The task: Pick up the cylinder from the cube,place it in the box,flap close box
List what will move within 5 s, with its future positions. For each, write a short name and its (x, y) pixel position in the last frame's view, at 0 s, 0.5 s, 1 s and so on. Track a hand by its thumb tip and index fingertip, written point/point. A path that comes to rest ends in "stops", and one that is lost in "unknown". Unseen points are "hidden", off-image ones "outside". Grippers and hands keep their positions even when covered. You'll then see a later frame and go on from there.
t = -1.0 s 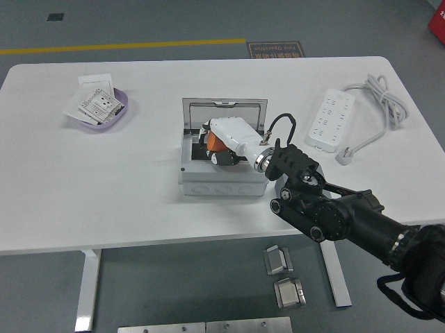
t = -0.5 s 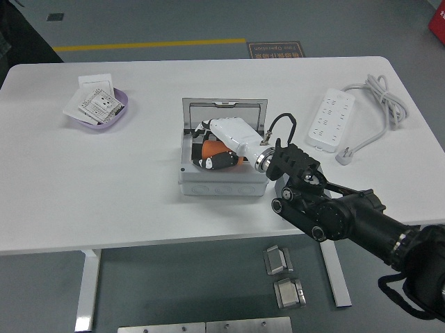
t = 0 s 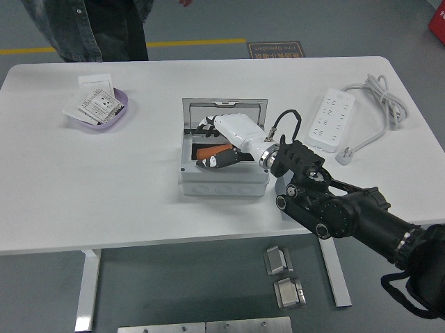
transparent hinged box lid: (225, 115) (225, 115) (225, 115) (225, 115) (225, 115) (225, 115) (224, 121) (225, 131) (225, 140) (224, 145) (223, 146)
white and black robot hand: (197, 163)/(197, 131) (217, 156)/(222, 126) (219, 136)/(226, 104) (200, 108)/(207, 74) (203, 105)/(212, 76) (207, 117)/(216, 87) (207, 133)/(212, 100) (203, 155)/(207, 121) (215, 160)/(220, 125) (242, 151)/(251, 117) (305, 120)/(322, 90)
human hand on the left: outside (97, 37)/(83, 45) (132, 31)/(120, 37) (147, 39)/(142, 40) (144, 46)/(138, 51) (145, 45)/(138, 50) (147, 44)/(140, 49) (147, 39)/(142, 43) (104, 23)/(98, 27) (79, 13)/(72, 18) outside
human hand on the right: (180, 2)/(185, 6) (201, 65)/(205, 78) (215, 105)/(217, 125) (215, 106)/(216, 125) (215, 106)/(216, 125) (215, 105)/(216, 124) (214, 104)/(216, 122) (214, 104)/(216, 125) (212, 77)/(222, 85) (211, 60)/(225, 61) outside

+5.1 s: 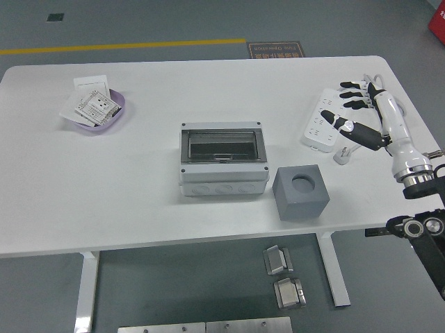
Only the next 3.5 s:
white and black robot hand: (321, 113)/(340, 85) (348, 101)/(370, 76) (369, 92)/(387, 71) (381, 86)/(399, 66) (389, 86)/(405, 69) (398, 84)/(413, 69) (404, 83)/(419, 67) (401, 83)/(414, 69)

